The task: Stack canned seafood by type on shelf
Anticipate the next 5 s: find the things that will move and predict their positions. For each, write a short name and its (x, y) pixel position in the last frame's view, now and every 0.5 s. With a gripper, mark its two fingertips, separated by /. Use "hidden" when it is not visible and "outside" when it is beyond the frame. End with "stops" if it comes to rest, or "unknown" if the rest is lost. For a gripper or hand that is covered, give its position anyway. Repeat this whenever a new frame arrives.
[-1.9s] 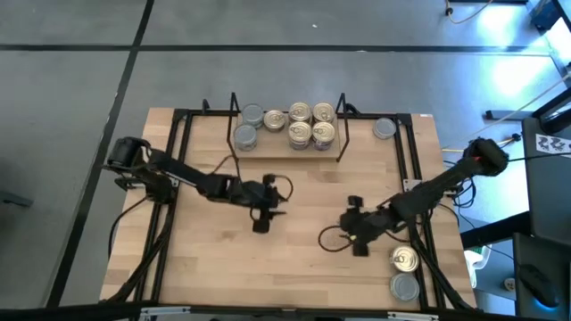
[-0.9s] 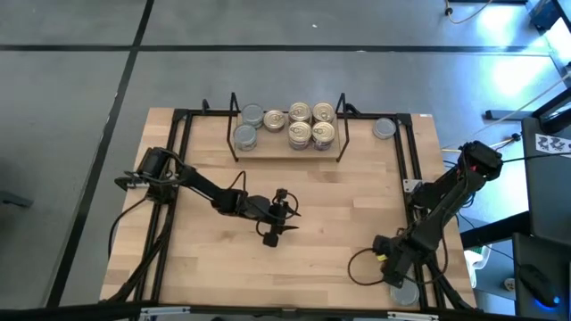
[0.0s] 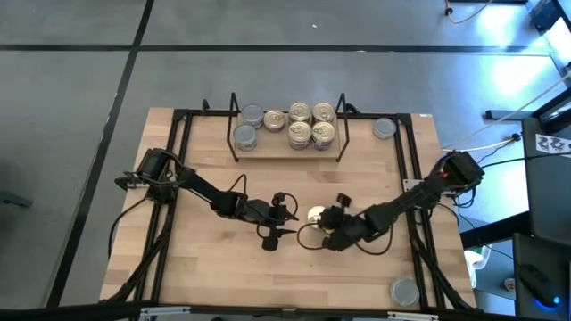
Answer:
robot's left gripper: (299, 221)/(297, 232) (309, 219)/(307, 230) (318, 216)/(315, 226) (320, 209)/(318, 219) (320, 206)/(318, 215) (319, 202)/(317, 211) (319, 201)/(318, 210) (310, 194)/(309, 205) (298, 208)/(297, 218) (302, 216)/(299, 227) (310, 203)/(307, 215)
robot's right gripper: (320, 223)/(321, 217) (336, 242)/(336, 235) (331, 245)/(335, 225) (322, 248)/(324, 227) (319, 238)/(318, 220) (323, 220)/(321, 205) (321, 216)/(321, 206) (321, 222)/(321, 212) (316, 225)/(318, 214) (311, 230)/(313, 219) (311, 230)/(313, 218)

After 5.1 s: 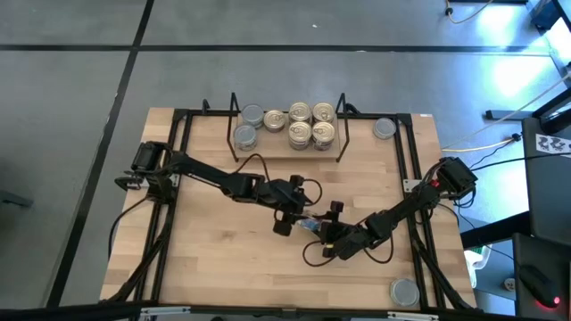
gold-lidded can with blue label: (311, 223) (311, 223) (311, 223) (311, 222) (310, 221) (302, 216) (282, 170) (279, 141) (278, 127) (277, 118) (276, 117)
robot's left gripper: (313, 203)/(309, 216) (308, 216)/(306, 221) (307, 211)/(303, 224) (311, 213)/(303, 233) (310, 214)/(306, 226) (306, 209)/(302, 220) (280, 163)/(282, 175) (275, 130)/(278, 141) (276, 115)/(280, 125) (274, 108)/(278, 118) (273, 108)/(278, 119)

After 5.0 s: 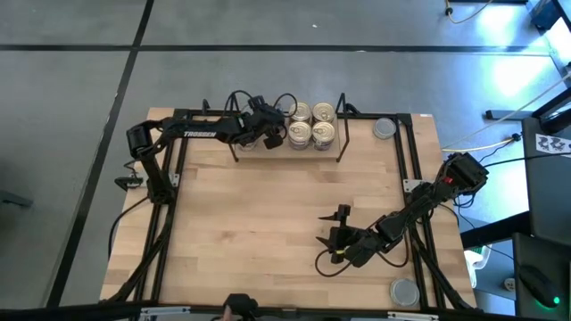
robot's left gripper: (273, 108)/(278, 119) (272, 110)/(278, 123) (273, 112)/(279, 126) (277, 113)/(283, 128) (266, 152)/(271, 169) (255, 175)/(259, 191) (244, 168)/(250, 183) (245, 175)/(249, 191) stops
robot's right gripper: (316, 238)/(319, 220) (316, 238)/(319, 220) (316, 238)/(319, 220) (317, 238)/(319, 220) (324, 210)/(329, 197) (368, 149)/(372, 147) (380, 138)/(381, 138) (384, 138)/(384, 138) (384, 131)/(384, 131) stops

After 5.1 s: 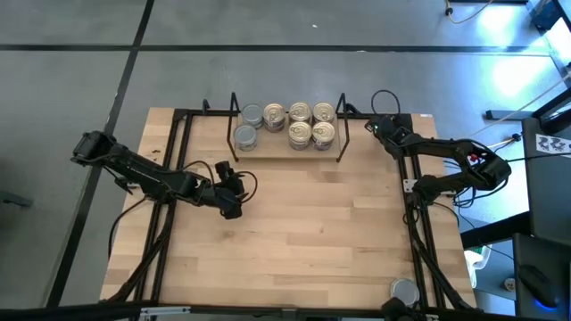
short silver can: hidden hidden hidden (385, 145) hidden hidden hidden (338, 184) (308, 191) (285, 195) (276, 198)
robot's left gripper: (245, 177)/(249, 193) (245, 177)/(249, 193) (245, 177)/(249, 193) (245, 177)/(249, 193) (245, 177)/(249, 193) (245, 177)/(249, 193) (245, 177)/(249, 193) (245, 176)/(249, 193) (249, 181)/(252, 197) (265, 191)/(267, 208) (273, 196)/(273, 211)
robot's right gripper: (384, 129)/(385, 130) (383, 129)/(384, 130) (382, 136)/(383, 136) (390, 152)/(390, 152) (388, 162)/(388, 162) (380, 171)/(381, 171) (366, 181)/(367, 181) (341, 194)/(341, 194) (313, 200)/(313, 199) (288, 203)/(288, 202) (278, 198)/(278, 197)

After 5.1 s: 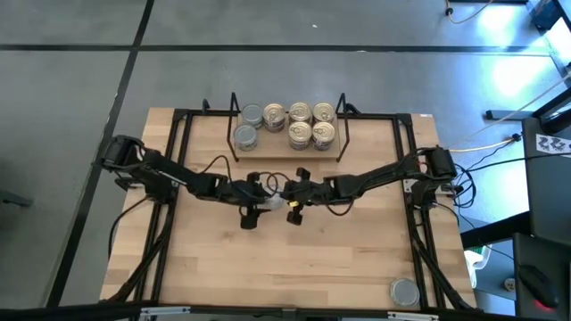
short silver can: (275, 199) (275, 198) (274, 194) (275, 191) (274, 190) (273, 189) (272, 188) (274, 190) (279, 187) (271, 163) (271, 149)
robot's left gripper: (273, 197)/(272, 210) (271, 193)/(270, 203) (272, 191)/(271, 201) (273, 189)/(272, 198) (271, 185)/(270, 194) (271, 185)/(269, 194) (271, 184)/(270, 193) (272, 182)/(271, 191) (263, 189)/(263, 198) (247, 199)/(247, 208) (245, 200)/(246, 209)
robot's right gripper: (280, 197)/(280, 197) (278, 198)/(278, 196) (274, 209)/(277, 191) (278, 217)/(277, 197) (282, 205)/(278, 188) (284, 194)/(277, 181) (280, 196)/(273, 185) (278, 197)/(276, 191) (282, 201)/(280, 195) (274, 171)/(275, 164) (274, 148)/(275, 142)

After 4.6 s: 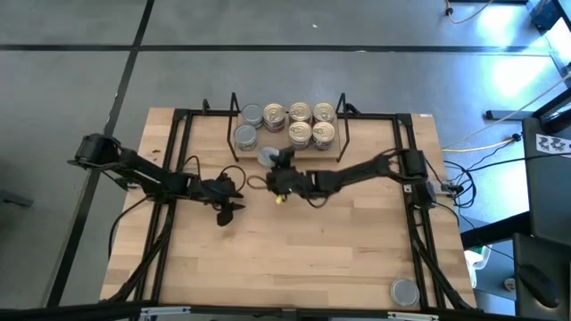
short silver can: (269, 157) (272, 146) stops
short silver can: (404, 292) (404, 292) (404, 292) (404, 292) (404, 292) (382, 279) (345, 258) (307, 237) (294, 226) (286, 219) (283, 212)
robot's left gripper: (245, 198)/(246, 207) (246, 199)/(247, 209) (246, 199)/(247, 208) (246, 199)/(247, 208) (256, 195)/(255, 205) (258, 192)/(257, 203) (258, 192)/(257, 203) (258, 193)/(257, 204) (266, 197)/(266, 208) (277, 207)/(276, 218) (279, 202)/(278, 212)
robot's right gripper: (270, 164)/(271, 157) (274, 147)/(275, 141) (272, 155)/(275, 139) (284, 205)/(282, 186) (357, 262)/(359, 253) (406, 290)/(407, 289) (380, 281)/(380, 281) (317, 235)/(317, 235) (280, 215)/(280, 215) (285, 214)/(285, 214) (286, 232)/(283, 217)

